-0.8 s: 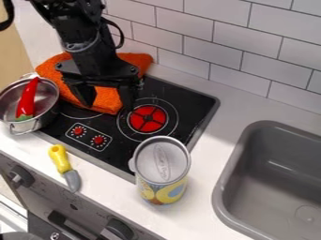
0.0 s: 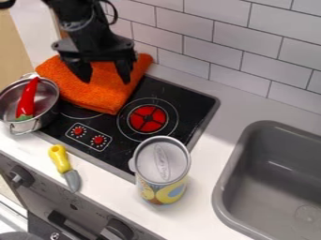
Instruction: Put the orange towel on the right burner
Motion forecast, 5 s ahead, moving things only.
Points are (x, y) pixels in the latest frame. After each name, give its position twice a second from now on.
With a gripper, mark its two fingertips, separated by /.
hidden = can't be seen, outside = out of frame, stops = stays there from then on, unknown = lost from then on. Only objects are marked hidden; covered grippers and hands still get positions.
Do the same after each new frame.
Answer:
orange towel: (95, 79) (95, 79) (95, 79) (97, 80) (99, 82) (119, 90) (139, 98) (162, 106) (192, 115) (198, 116) (201, 117)
black robot gripper: (86, 82)/(126, 83) (86, 69)/(123, 71) (83, 67)/(101, 69) (90, 73)/(103, 74) (98, 79)/(104, 80) (118, 86)/(125, 87) (138, 94)/(145, 95) (162, 101)/(169, 102) (191, 110)/(198, 111) (197, 112)/(210, 113) (193, 101)/(217, 101)

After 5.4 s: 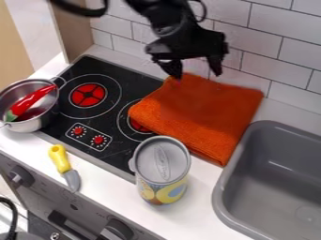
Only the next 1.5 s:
black robot gripper: (178, 79)/(218, 75) (154, 80)/(195, 77) (116, 87)/(155, 86) (86, 93)/(123, 94)

